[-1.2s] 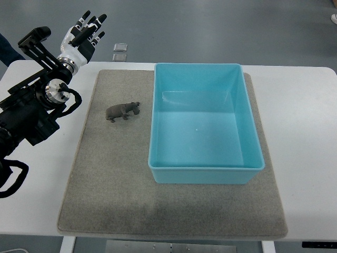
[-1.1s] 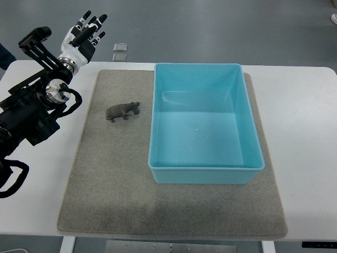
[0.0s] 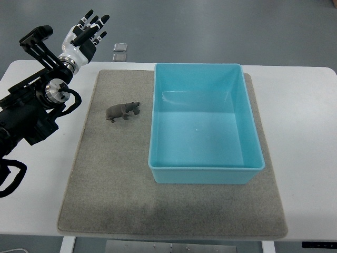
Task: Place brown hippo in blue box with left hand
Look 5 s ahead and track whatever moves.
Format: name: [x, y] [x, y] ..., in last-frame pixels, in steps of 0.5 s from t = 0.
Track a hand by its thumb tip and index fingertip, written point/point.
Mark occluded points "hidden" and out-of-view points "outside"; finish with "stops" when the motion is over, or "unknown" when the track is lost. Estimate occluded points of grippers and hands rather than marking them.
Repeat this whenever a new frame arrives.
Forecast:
brown toy hippo: [122, 111] [122, 111] [122, 111] [122, 111] [122, 111] [122, 111] [122, 111] [122, 111] [121, 112] [121, 109] [133, 87]
black and white robot hand: [108, 16]/[92, 11] [123, 28]/[107, 15] [135, 49]/[124, 26] [140, 71]/[139, 41] [129, 100]/[143, 69] [120, 117]/[142, 88] [118, 121]/[143, 94] [121, 122]/[145, 96] [122, 122]/[141, 104] [123, 119]/[138, 105] [135, 98]/[150, 83]

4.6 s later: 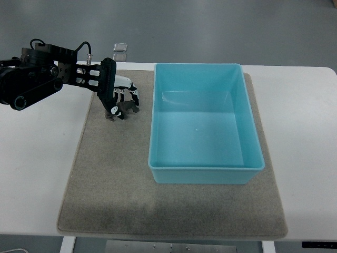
brown toy hippo: [121, 109] [135, 84] [151, 67] [169, 67] [183, 78] [184, 84] [186, 90] stops
black and white robot hand: [123, 118]/[137, 105] [137, 94]/[152, 80] [153, 79]/[169, 63] [171, 79]/[188, 62] [182, 87]/[200, 68] [176, 82]/[197, 55] [170, 77]/[194, 42] [152, 56]/[168, 14] [129, 24]/[128, 1] [111, 6]/[96, 0] [80, 0]/[63, 0]

